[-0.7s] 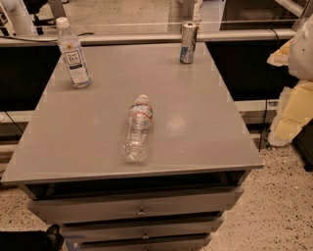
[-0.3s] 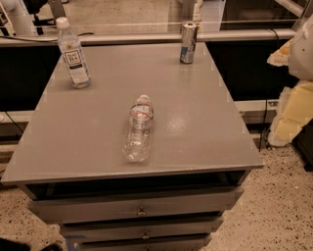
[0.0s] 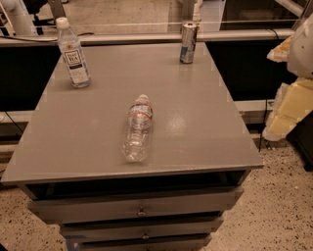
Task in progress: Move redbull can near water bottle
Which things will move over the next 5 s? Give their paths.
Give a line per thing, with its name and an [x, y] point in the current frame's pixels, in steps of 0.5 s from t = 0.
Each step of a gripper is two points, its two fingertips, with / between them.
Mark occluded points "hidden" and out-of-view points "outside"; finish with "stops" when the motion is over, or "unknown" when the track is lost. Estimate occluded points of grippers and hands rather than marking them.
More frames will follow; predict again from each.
robot gripper: [266, 136]/[268, 56] [231, 114]/[247, 50] [201, 96]/[228, 46] [184, 84]/[216, 43] [182, 81]/[216, 43] [180, 71]/[215, 39] [175, 62]/[207, 37] [171, 56]/[198, 35] [169, 51]/[191, 32] [177, 48]/[186, 40] [182, 48]/[189, 41]

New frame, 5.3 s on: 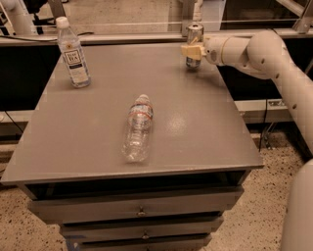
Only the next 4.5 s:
silver and blue Red Bull can: [194, 46] [188, 54] [183, 67] [180, 85] [178, 99] [178, 102] [178, 105] stops
robot gripper: [182, 50]/[189, 43] [174, 59]/[183, 51] [168, 73]/[178, 63] [164, 91]/[175, 80] [161, 106]/[172, 94] [161, 115]/[174, 92] [161, 123]/[177, 90] [166, 130]/[185, 87] [182, 133]/[204, 82] [207, 129]/[235, 79]

